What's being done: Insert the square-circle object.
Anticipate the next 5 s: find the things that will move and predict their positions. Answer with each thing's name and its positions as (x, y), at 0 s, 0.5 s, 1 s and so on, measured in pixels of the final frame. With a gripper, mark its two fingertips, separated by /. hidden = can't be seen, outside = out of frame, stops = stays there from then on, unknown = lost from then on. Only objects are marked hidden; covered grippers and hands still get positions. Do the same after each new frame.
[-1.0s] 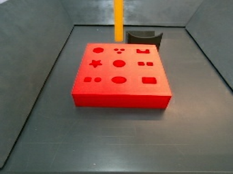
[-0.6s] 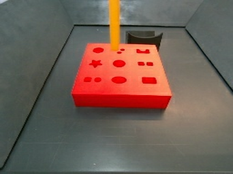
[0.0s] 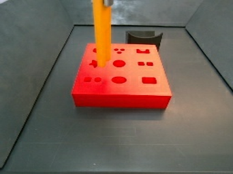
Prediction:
orange two-pronged peg: (103, 28) (102, 39) (103, 42) (103, 42) (93, 39) (91, 44) (84, 46) (84, 49) (84, 55) (86, 66) (86, 68)
gripper: (111, 6)/(92, 3) (108, 26)/(95, 20) (106, 29)/(99, 22) (101, 30)/(102, 22) (89, 28)/(94, 21) (86, 34)/(90, 26) (81, 36)/(83, 27) (80, 39)/(84, 31) (78, 44)/(83, 35) (81, 57)/(85, 49) (80, 61)/(85, 52)

